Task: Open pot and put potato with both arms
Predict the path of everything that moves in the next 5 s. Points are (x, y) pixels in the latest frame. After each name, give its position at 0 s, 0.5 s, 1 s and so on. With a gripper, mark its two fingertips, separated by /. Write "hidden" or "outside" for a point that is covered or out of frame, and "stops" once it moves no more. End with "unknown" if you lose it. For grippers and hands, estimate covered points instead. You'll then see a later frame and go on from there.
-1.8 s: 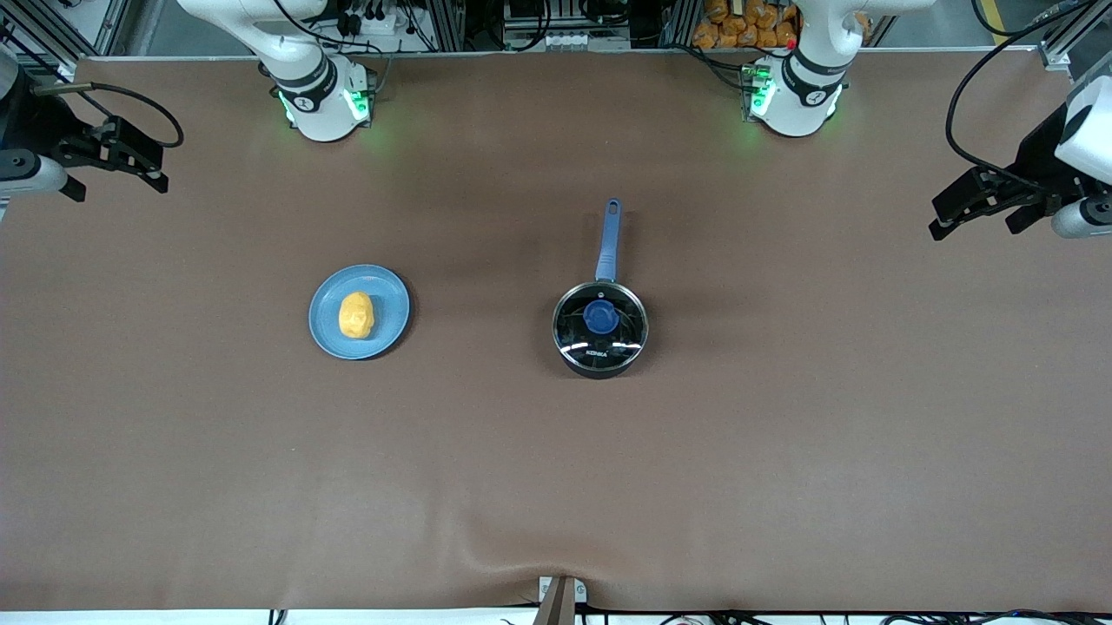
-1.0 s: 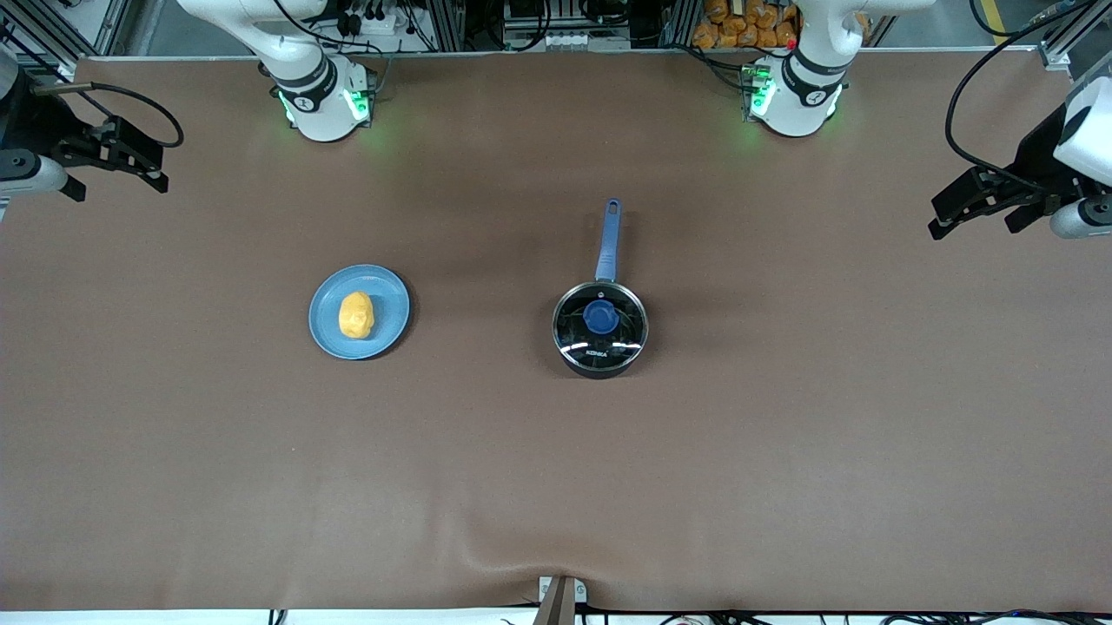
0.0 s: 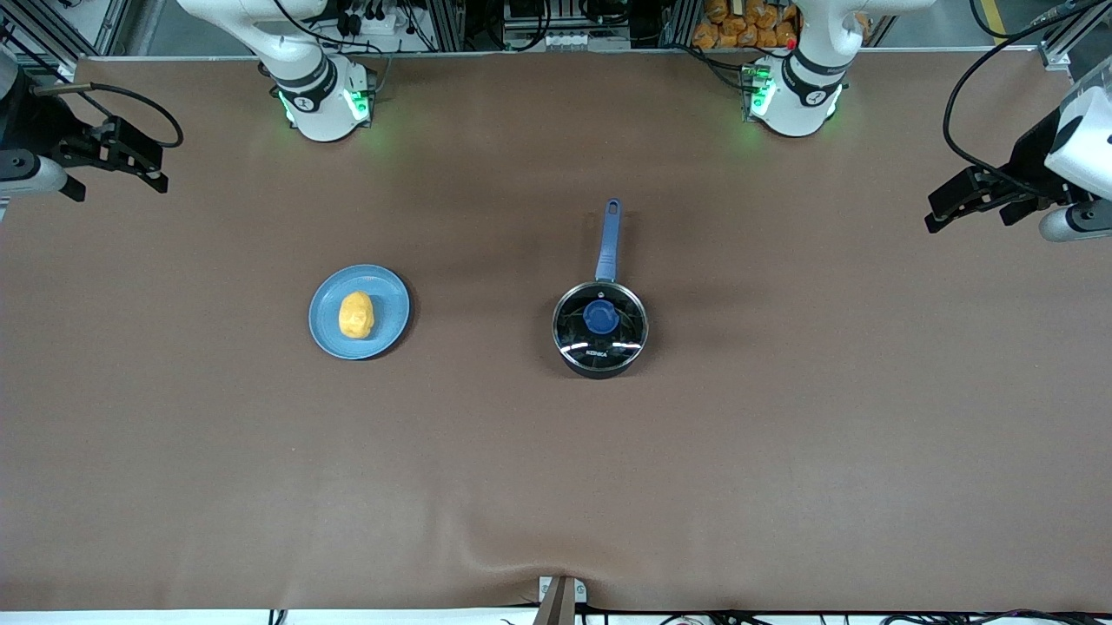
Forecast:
robot's left gripper: (932, 227)/(1001, 219) (925, 231)/(993, 223) (924, 231)/(992, 223) (782, 230)/(844, 224) (623, 275)/(677, 263) (599, 304)/(650, 289) (579, 329)/(625, 311) (576, 334)/(621, 316) (577, 336)/(622, 318) (586, 337)/(613, 324) (597, 331)/(627, 316)

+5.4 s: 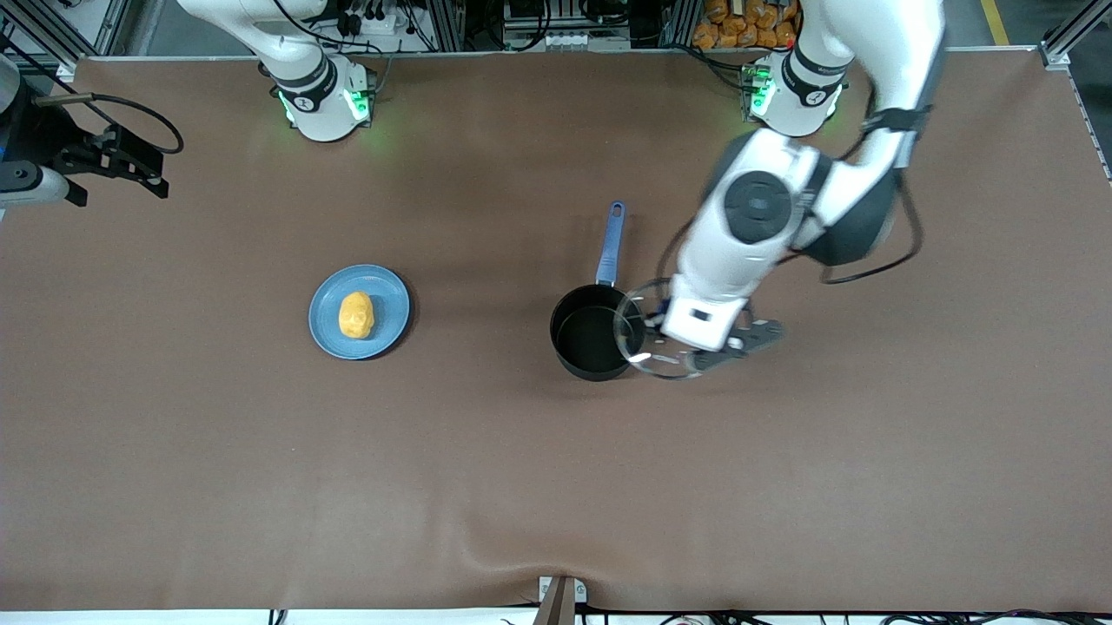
glass lid with blue knob: (664, 328) (763, 331) (795, 340) (793, 348) (790, 353) stops
yellow potato: (356, 314) (356, 314) (356, 314) (356, 314) (356, 314) (356, 314) (356, 314) (355, 314) (350, 315) (344, 332) (499, 340)
robot's left gripper: (663, 337)/(695, 324) (768, 337)/(800, 329) (792, 345)/(823, 341) (781, 358)/(810, 354) (779, 360)/(811, 356) (780, 363)/(827, 358) (850, 317)/(908, 311) (906, 249)/(974, 241) (935, 239)/(1005, 231) stops
robot's right gripper: (89, 200)/(164, 192) (93, 204)/(168, 196) (140, 246)/(208, 236) (177, 294)/(239, 284) (248, 315)/(298, 314) (286, 320)/(330, 324) (319, 325)/(361, 329) (337, 319)/(378, 321) (338, 314)/(365, 314) (331, 331)/(363, 331) (482, 338)/(517, 338)

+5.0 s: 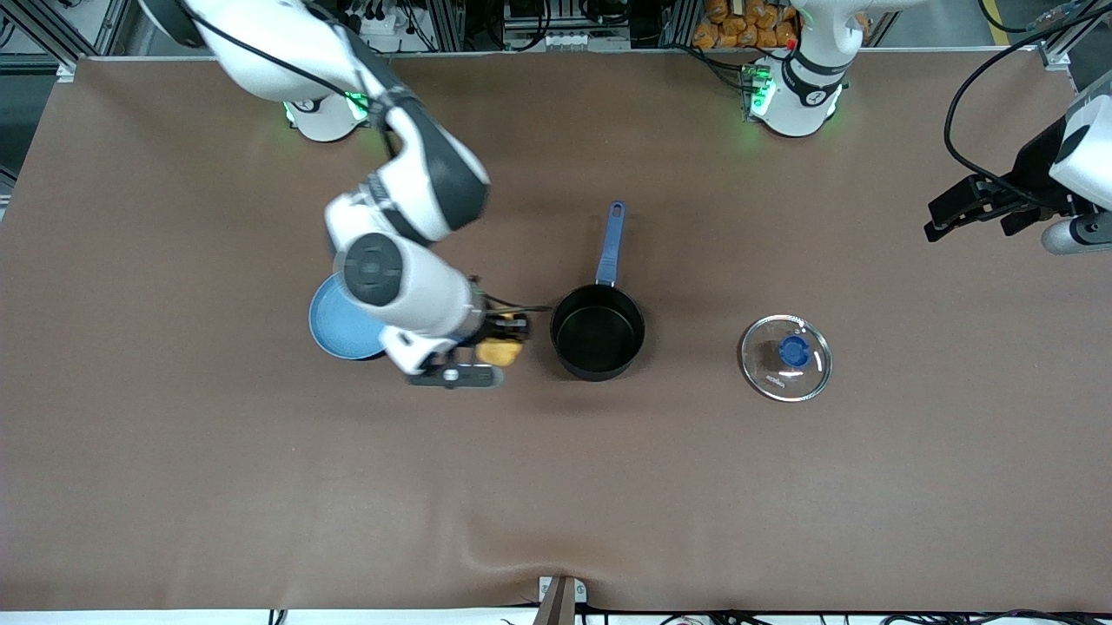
yellow potato: (500, 340) (556, 339) (596, 335) (600, 330) stops
robot's right gripper: (483, 338)/(518, 338) (563, 337)/(595, 337) (582, 329)/(613, 329) (584, 324)/(614, 323) (583, 322)/(613, 321) (585, 323)/(614, 322) (578, 323)/(622, 322) (565, 317)/(616, 317) (485, 328)/(543, 335) (294, 347)/(353, 363) (176, 335)/(237, 353)

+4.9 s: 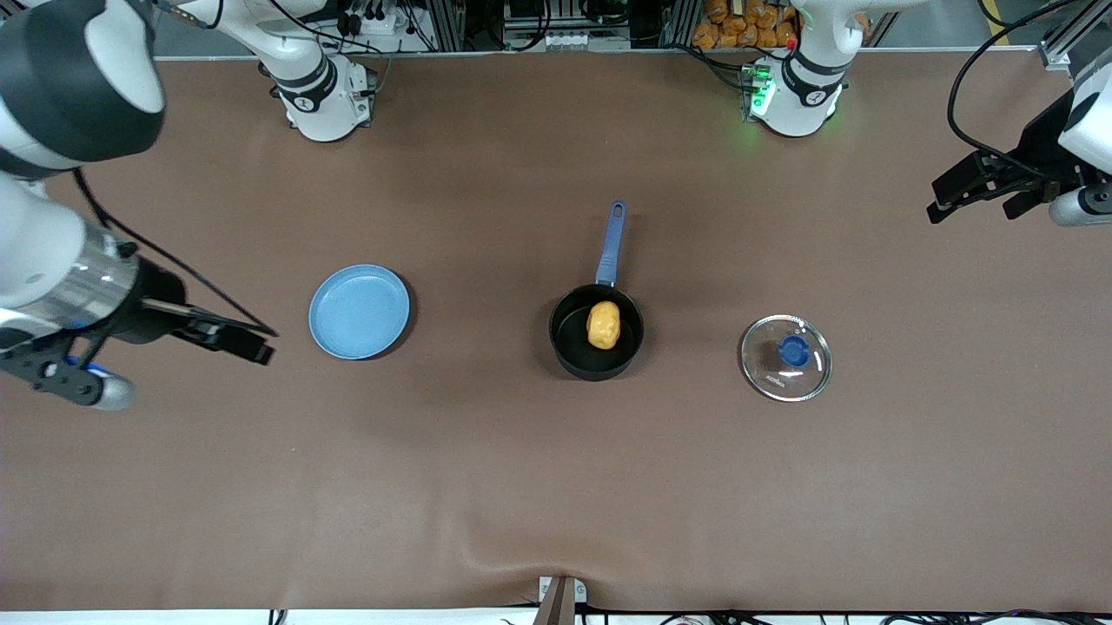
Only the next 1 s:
robot's right gripper: (209, 335)/(267, 356) (100, 286)/(168, 301) (84, 204)/(157, 212)

